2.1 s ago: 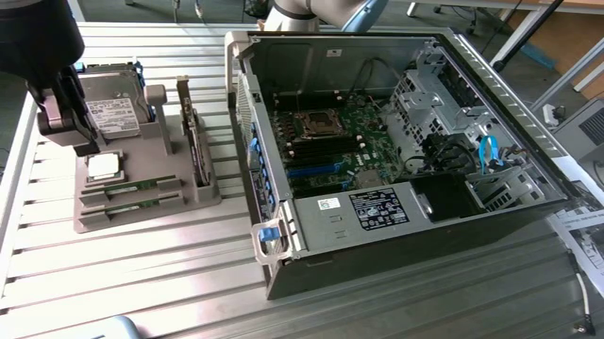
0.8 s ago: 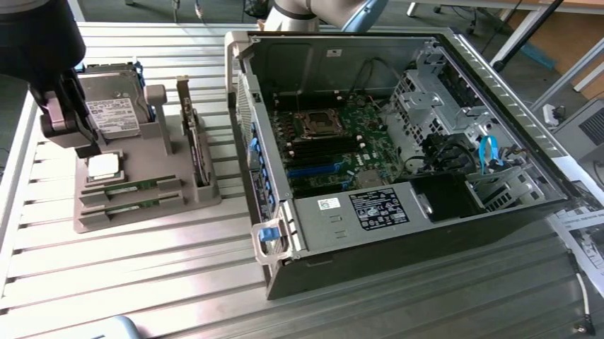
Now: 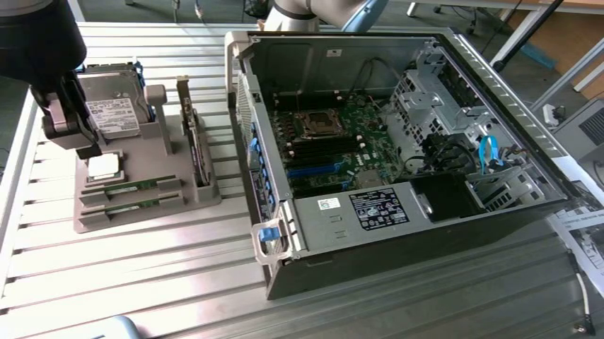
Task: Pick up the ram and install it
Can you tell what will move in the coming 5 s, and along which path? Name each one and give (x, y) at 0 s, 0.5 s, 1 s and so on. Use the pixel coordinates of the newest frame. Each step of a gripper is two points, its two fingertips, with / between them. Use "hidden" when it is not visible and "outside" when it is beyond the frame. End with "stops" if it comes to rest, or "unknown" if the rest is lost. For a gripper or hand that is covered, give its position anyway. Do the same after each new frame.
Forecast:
gripper: (79, 152)/(75, 162) (79, 152)/(76, 162) (80, 153)/(76, 163) (80, 154)/(77, 164) (80, 154)/(77, 164) (81, 155)/(78, 165) (81, 156)/(78, 166) (82, 157)/(79, 167) (82, 158)/(80, 168) (85, 162)/(83, 172) (86, 163)/(83, 173)

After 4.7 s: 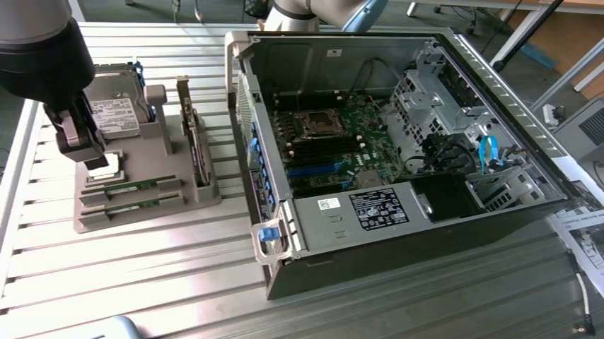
gripper: (85, 163)/(83, 173) (86, 164)/(83, 174) (87, 165)/(84, 175) (88, 167)/(85, 177) (90, 169)/(86, 179) (91, 171)/(87, 182) (92, 173)/(88, 184) (92, 175)/(88, 186) (93, 178)/(88, 188) (92, 182)/(87, 192) (93, 184)/(88, 195)

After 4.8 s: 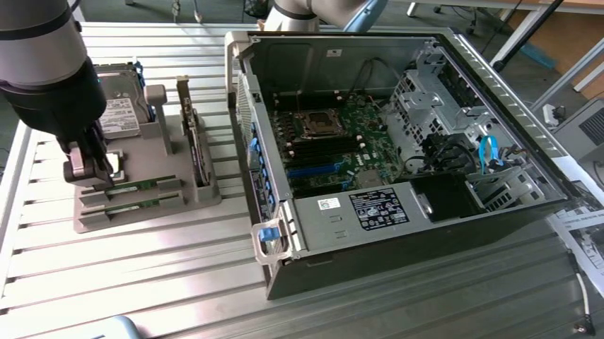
gripper: (92, 183)/(88, 194) (94, 185)/(90, 196) (96, 187)/(92, 197) (98, 188)/(94, 199) (99, 189)/(95, 200) (101, 191)/(97, 201) (102, 192)/(99, 202) (104, 193)/(100, 203) (105, 194)/(101, 204) stops

